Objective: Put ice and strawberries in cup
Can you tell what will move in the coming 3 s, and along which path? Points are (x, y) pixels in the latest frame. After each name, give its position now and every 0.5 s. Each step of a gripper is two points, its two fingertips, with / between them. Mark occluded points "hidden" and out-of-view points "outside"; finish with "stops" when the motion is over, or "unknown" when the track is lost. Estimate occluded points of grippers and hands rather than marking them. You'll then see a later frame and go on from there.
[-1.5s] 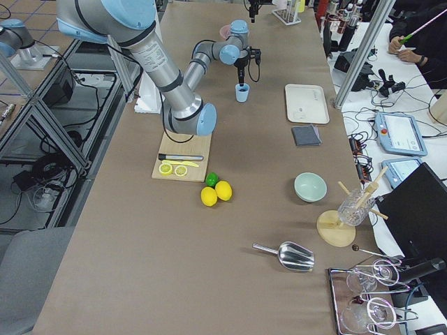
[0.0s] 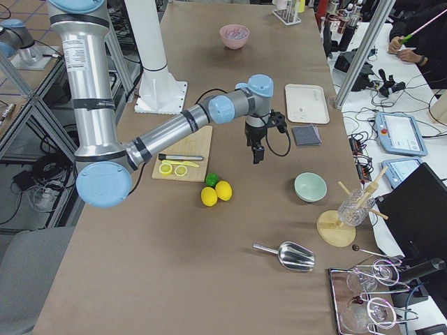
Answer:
robot's right gripper: (248, 152)/(254, 168) (234, 186)/(239, 207) (228, 206)/(233, 229) (223, 212)/(227, 236) stops

